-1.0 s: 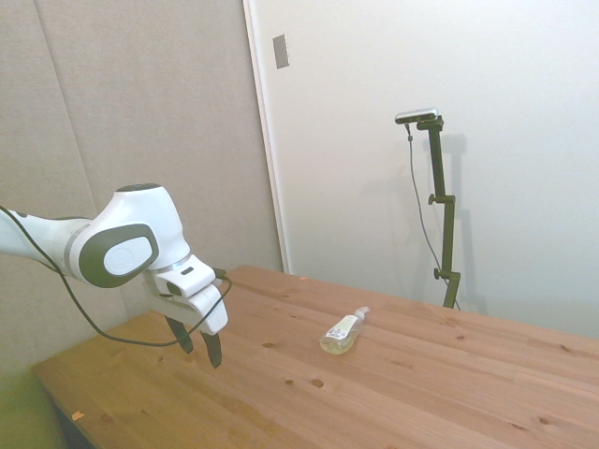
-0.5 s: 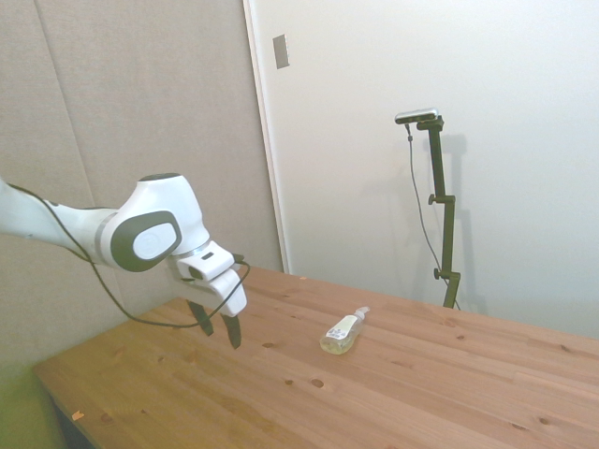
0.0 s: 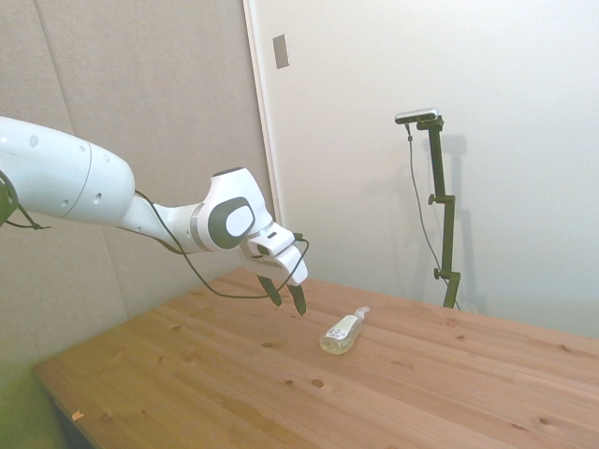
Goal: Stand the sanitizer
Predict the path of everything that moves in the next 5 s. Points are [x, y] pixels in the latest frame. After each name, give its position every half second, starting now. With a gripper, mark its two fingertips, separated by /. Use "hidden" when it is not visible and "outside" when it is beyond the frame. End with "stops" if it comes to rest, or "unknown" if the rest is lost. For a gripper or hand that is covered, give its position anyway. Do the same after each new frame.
clear sanitizer pump bottle: [343, 332] [343, 332] [343, 332] [343, 332] [344, 333] [342, 331] [344, 316] [346, 295] [333, 288] [326, 291] [324, 296]
gripper: [303, 309]/[282, 301] [355, 302]/[333, 296] [372, 311]/[349, 304] [376, 318]/[354, 310] [376, 319]/[357, 312] [371, 319]/[362, 315] [370, 301]/[367, 300] [365, 258]/[362, 257] [343, 254]/[341, 253] [330, 261]/[328, 259] [330, 267]/[328, 265]

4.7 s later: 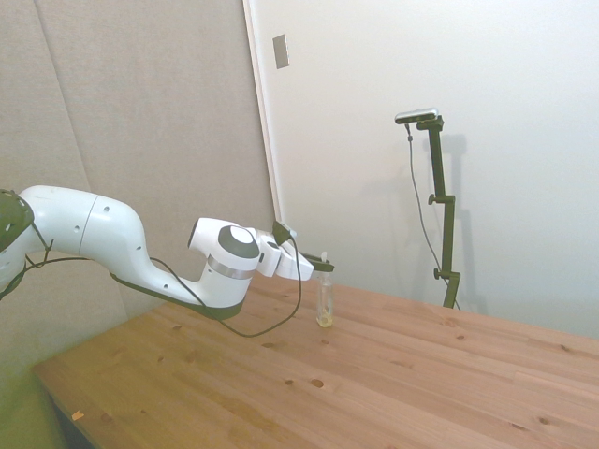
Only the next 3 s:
gripper: [330, 266]/[327, 264] [329, 268]/[327, 265] [331, 274]/[324, 267] [331, 279]/[317, 268] [316, 286]/[300, 276] [292, 298]/[273, 288] [271, 311]/[249, 302]

